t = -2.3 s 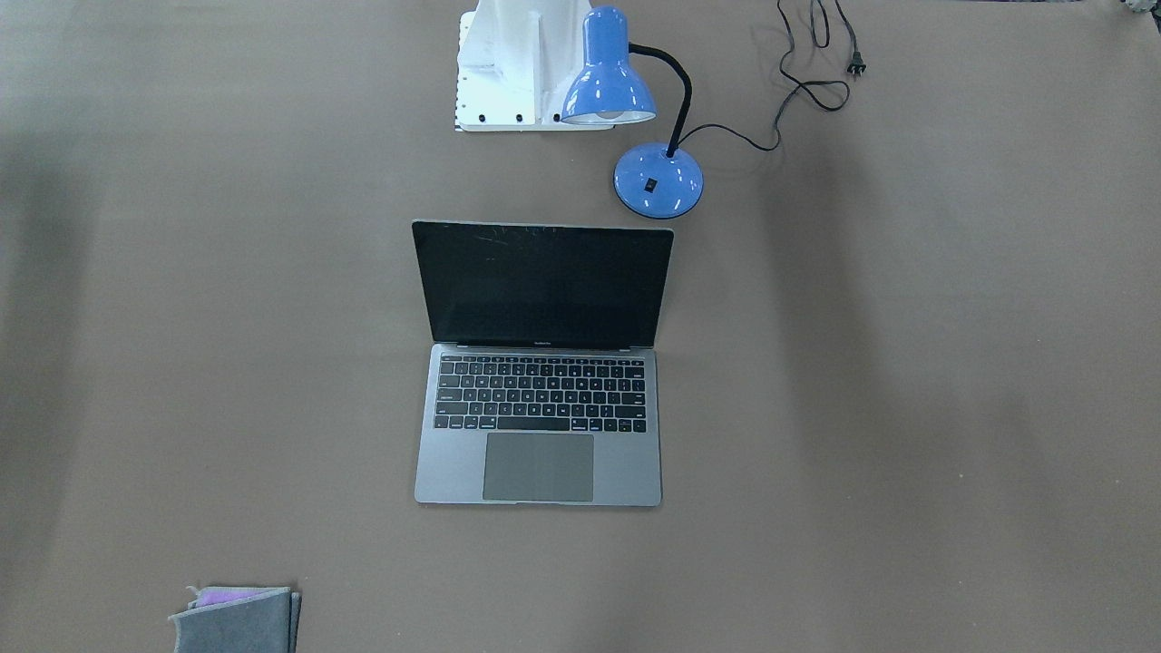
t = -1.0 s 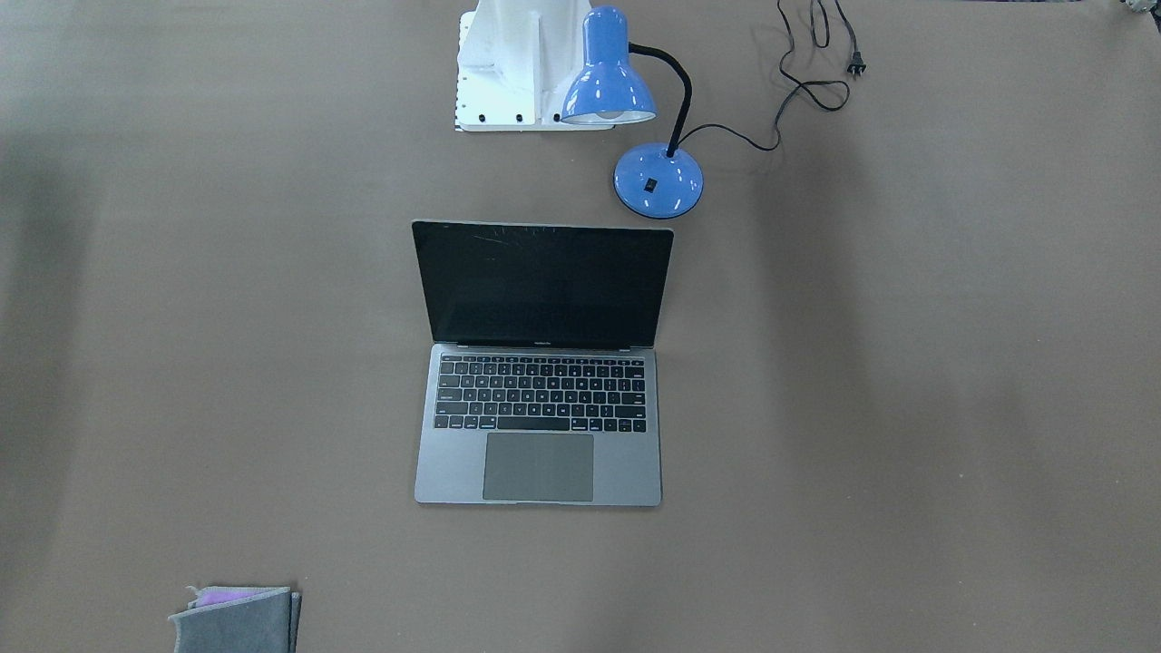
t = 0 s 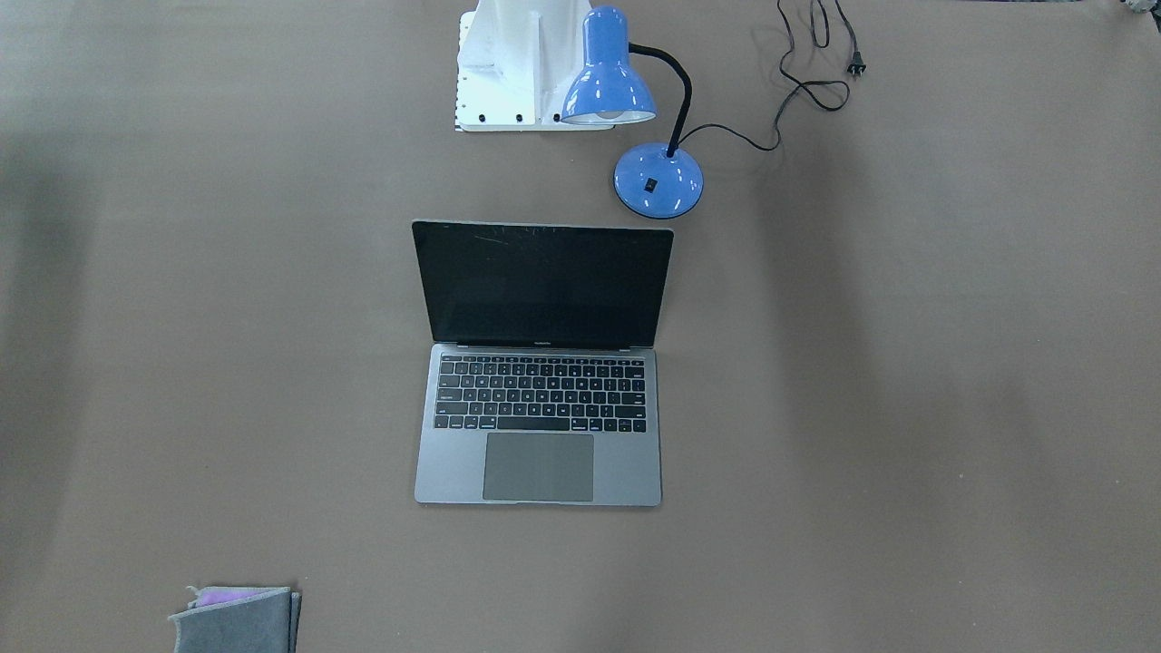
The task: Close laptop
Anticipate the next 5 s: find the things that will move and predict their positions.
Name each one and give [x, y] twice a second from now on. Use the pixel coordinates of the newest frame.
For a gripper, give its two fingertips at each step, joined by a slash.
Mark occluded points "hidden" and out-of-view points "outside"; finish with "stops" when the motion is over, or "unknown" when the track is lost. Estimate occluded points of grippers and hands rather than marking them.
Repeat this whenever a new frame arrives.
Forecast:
robot's left gripper: outside outside outside outside outside/[1105, 197] [959, 206]/[899, 195] [787, 189]/[765, 186] [688, 184]/[688, 184] [666, 202]/[666, 202] [658, 209]/[658, 209] [651, 215]/[651, 215]
robot's right gripper: outside outside outside outside [83, 230]/outside [282, 186]/[211, 194] [376, 157]/[365, 158] [412, 170]/[412, 170] [425, 209]/[425, 209] [423, 227]/[423, 227] [424, 244]/[424, 244]

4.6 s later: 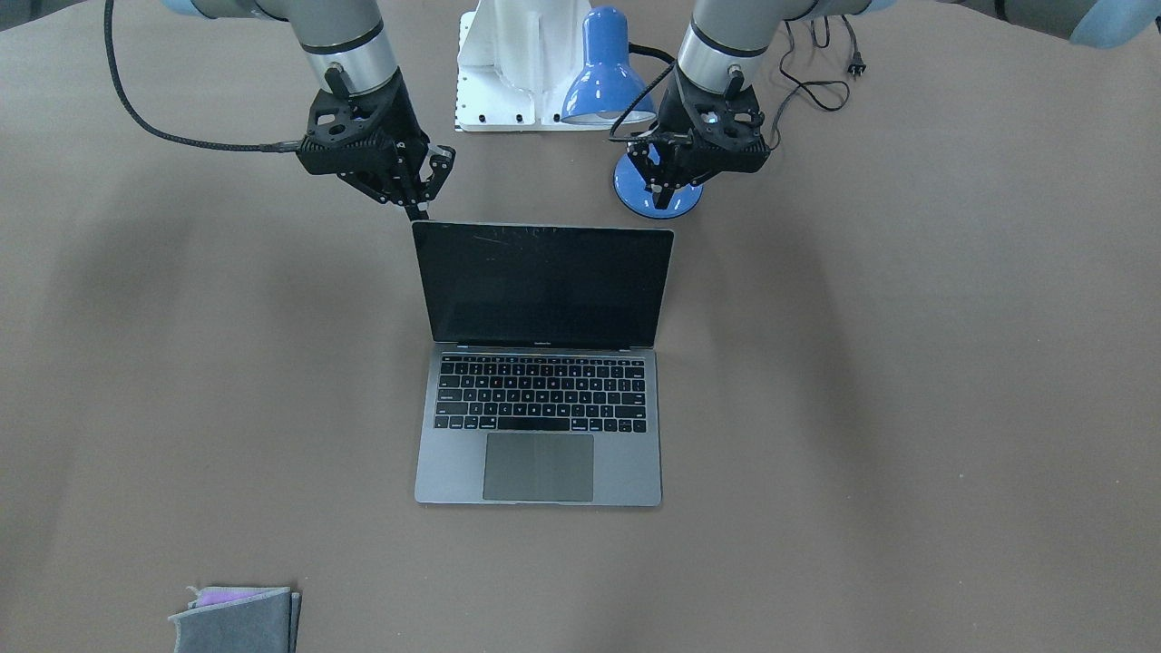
silver laptop: [541, 363] [541, 380] [540, 397] [540, 411] [539, 423] stops
robot's left gripper: [655, 209]/[655, 209] [652, 219]/[652, 219] [652, 258]/[652, 258] [652, 353]/[652, 353] [645, 430]/[645, 430] [655, 469]/[655, 469] [661, 478]/[661, 478] [797, 413]/[797, 413] [1093, 276]/[1093, 276] outside outside
robot's right gripper: [422, 230]/[422, 230] [424, 251]/[424, 251] [423, 293]/[423, 293] [432, 360]/[432, 360] [432, 430]/[432, 430] [432, 463]/[432, 463] [421, 474]/[421, 474] [251, 456]/[251, 456] outside outside outside

